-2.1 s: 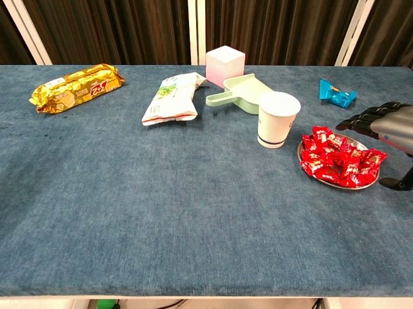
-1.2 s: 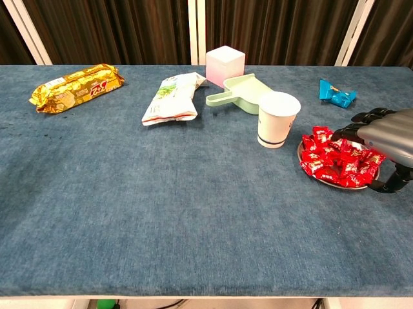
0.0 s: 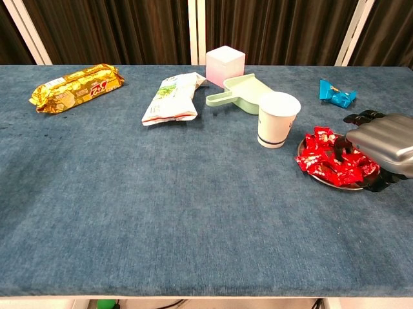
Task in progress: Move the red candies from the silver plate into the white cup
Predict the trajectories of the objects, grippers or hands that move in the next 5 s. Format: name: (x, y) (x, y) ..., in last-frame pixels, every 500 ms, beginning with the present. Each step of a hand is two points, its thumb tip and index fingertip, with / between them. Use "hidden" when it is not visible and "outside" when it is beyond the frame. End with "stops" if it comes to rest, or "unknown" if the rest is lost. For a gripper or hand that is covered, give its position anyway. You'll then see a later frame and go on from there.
red wrapped candy: (334, 164) (338, 167) (336, 157) (323, 106) (275, 93) (270, 97) (272, 107) (275, 121) stops
red wrapped candy: (348, 162) (348, 161) (347, 149) (336, 96) (285, 83) (279, 88) hidden hidden hidden hidden hidden
red wrapped candy: (364, 169) (363, 167) (361, 158) (352, 107) (301, 94) (295, 99) (290, 105) (281, 113) (279, 118) stops
red wrapped candy: (347, 177) (341, 177) (338, 174) (344, 178) stops
five-fingered robot hand: (358, 183)/(340, 160) (354, 179)/(341, 159) (348, 162)/(340, 145) (335, 109)/(329, 92) (286, 95)/(280, 80) (281, 99)/(273, 86) (282, 102)/(272, 88) (282, 106)/(270, 91) (323, 99)/(303, 70) (396, 153)/(361, 107) (384, 171)/(349, 125)

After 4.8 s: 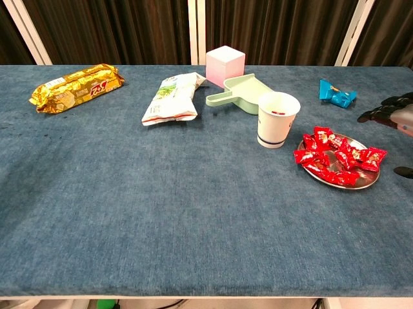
red wrapped candy: (337, 141) (337, 141) (344, 144) (348, 150) (350, 154) (347, 158) (348, 154) stops
red wrapped candy: (346, 158) (346, 158) (347, 159) (347, 161) (346, 162) (342, 163) (341, 156) (347, 136) (313, 93) (288, 94) hidden
red wrapped candy: (359, 154) (358, 154) (359, 156) (360, 159) (360, 160) (356, 161) (359, 159) (348, 162) stops
red wrapped candy: (374, 158) (373, 158) (373, 162) (371, 164) (369, 165) (365, 167) (373, 174) (363, 180) stops
five-fingered robot hand: (394, 170)/(358, 121) (369, 172)/(336, 130) (360, 174)/(335, 146) (359, 173)/(341, 151) (356, 171)/(342, 153) (351, 171)/(338, 155) (349, 165)/(339, 149) (354, 145)/(343, 127) (319, 102)/(310, 83) (293, 103)/(285, 85) (292, 102)/(279, 85)

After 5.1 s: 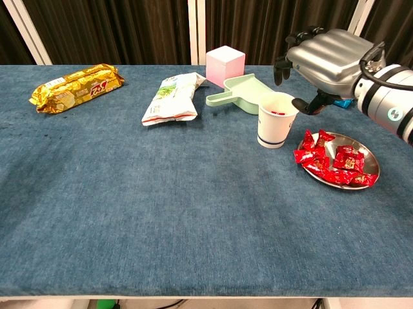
red wrapped candy: (323, 141) (323, 141) (323, 141) (324, 144) (330, 156) (335, 161) (338, 159) (341, 144) (321, 101) (284, 81) (273, 91)
red wrapped candy: (348, 153) (348, 153) (348, 153) (349, 153) (349, 152) (351, 153) (353, 152) (354, 138) (333, 97) (294, 75) (282, 85)
red wrapped candy: (348, 162) (348, 162) (348, 162) (349, 161) (350, 161) (352, 161) (354, 160) (355, 150) (335, 112) (297, 92) (284, 102)
red wrapped candy: (363, 180) (363, 180) (363, 180) (364, 179) (369, 178) (371, 177) (370, 178) (364, 177) stops
five-fingered robot hand: (292, 101)/(278, 84) (350, 123)/(329, 95) (368, 162)/(338, 122) (345, 168)/(318, 131) (345, 168)/(329, 147) (344, 166)/(336, 153) (344, 162)/(338, 152) (345, 146)/(339, 138) (324, 104)/(319, 95) (286, 84)/(281, 75) (275, 94)/(269, 85)

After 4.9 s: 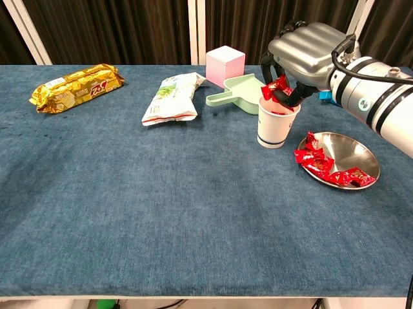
red wrapped candy: (272, 89) (276, 97) (275, 107) (274, 113) stops
red wrapped candy: (282, 84) (284, 89) (281, 106) (279, 116) stops
red wrapped candy: (339, 178) (339, 178) (339, 178) (339, 178) (339, 178) (339, 178) (339, 178) (344, 170) (319, 107) (292, 106) (288, 109)
five-fingered robot hand: (274, 93)/(268, 84) (279, 98)/(274, 89) (288, 92)/(275, 77) (326, 112)/(303, 84) (374, 166)/(343, 127) (363, 190)/(339, 160) (348, 187)/(333, 170) (348, 178)/(338, 163) (323, 115)/(314, 100) (298, 103)/(282, 79) (326, 124)/(308, 99)

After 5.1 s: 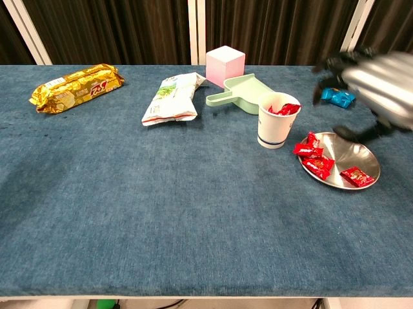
red wrapped candy: (308, 151) (308, 151) (308, 151) (311, 154) (322, 145) (311, 95) (292, 85) (276, 105) stops
five-fingered robot hand: (334, 129)/(316, 104) (334, 158)/(316, 135) (317, 162)/(300, 142) (316, 160)/(310, 148) (327, 150)/(325, 140) (315, 101)/(314, 89) (297, 89)/(295, 79) (311, 96)/(301, 79) (352, 119)/(337, 97) (350, 153)/(331, 127) (330, 160)/(313, 134)

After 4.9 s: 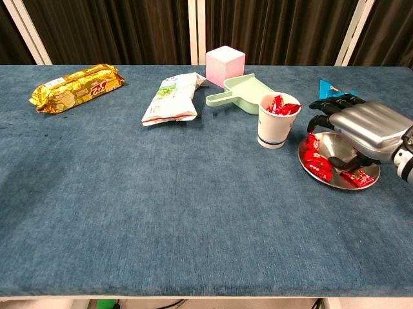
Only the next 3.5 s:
red wrapped candy: (313, 142) (327, 148) (334, 152) (335, 125) (306, 85) (282, 88) (279, 101) (278, 103)
five-fingered robot hand: (328, 160)/(310, 132) (335, 162)/(323, 141) (337, 161)/(332, 146) (336, 132)/(334, 118) (307, 92)/(305, 77) (283, 94)/(281, 81) (285, 96)/(276, 81) (355, 72)/(335, 38)

